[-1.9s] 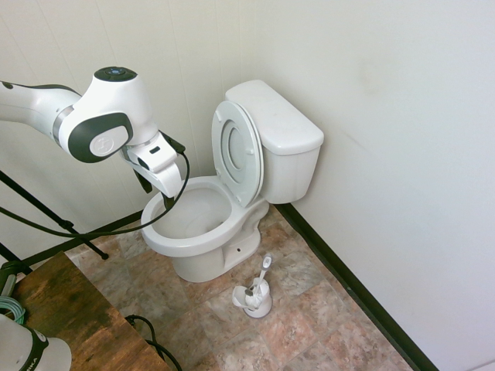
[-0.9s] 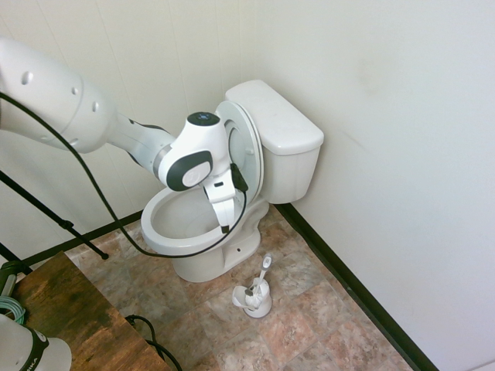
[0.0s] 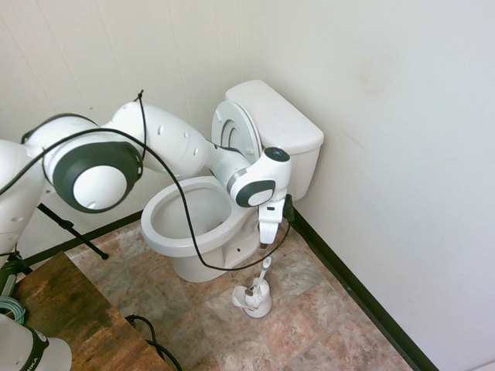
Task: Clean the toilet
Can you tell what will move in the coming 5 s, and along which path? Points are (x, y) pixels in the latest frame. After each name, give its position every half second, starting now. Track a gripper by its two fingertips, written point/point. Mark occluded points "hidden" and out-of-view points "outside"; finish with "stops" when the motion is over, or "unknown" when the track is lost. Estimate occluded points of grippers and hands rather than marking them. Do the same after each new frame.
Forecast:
white toilet brush: (258, 284) (258, 284) (258, 284) (258, 284) (258, 284) (258, 284) (256, 287) (254, 284) (244, 265) (227, 230) (190, 198)
robot gripper: (263, 248)/(261, 230) (266, 265)/(264, 248) (266, 270)/(266, 252) (264, 271)/(266, 254) (265, 266)/(266, 258) (267, 265)/(267, 260) (263, 270)/(262, 265) (258, 267)/(257, 262) (242, 242)/(241, 238) (215, 200)/(213, 196) (170, 165)/(169, 161)

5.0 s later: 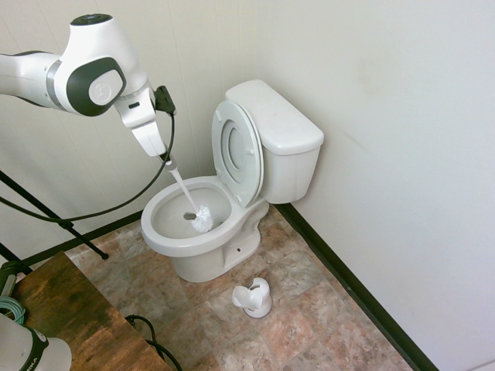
white toilet brush: (190, 198) (179, 185) (182, 185) (197, 189) (207, 192) (200, 192) (184, 198) (190, 214) (213, 211) (208, 196) (202, 184)
robot gripper: (170, 165)/(169, 161) (156, 152)/(155, 148) (163, 155)/(163, 152) (184, 163)/(185, 160) (195, 166)/(196, 163) (187, 165)/(187, 162) (166, 169)/(167, 166) (175, 190)/(176, 187) (204, 187)/(205, 184) (195, 168)/(197, 166) (188, 152)/(190, 150)

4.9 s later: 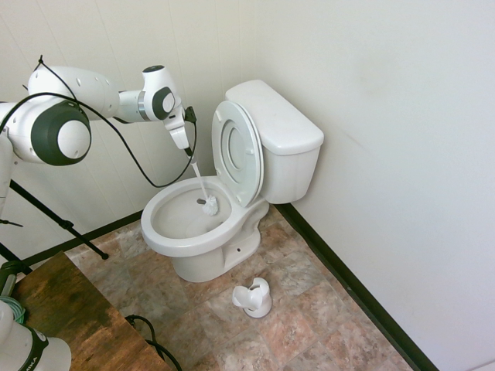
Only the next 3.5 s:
white toilet brush: (204, 188) (198, 176) (210, 178) (230, 229) (244, 257) (249, 270) (248, 278) (251, 284)
robot gripper: (190, 157)/(192, 155) (183, 140)/(185, 137) (193, 137)/(194, 134) (220, 194)/(220, 190) (237, 226)/(236, 223) (248, 244)/(247, 240) (249, 254)/(248, 250) (252, 260)/(252, 256)

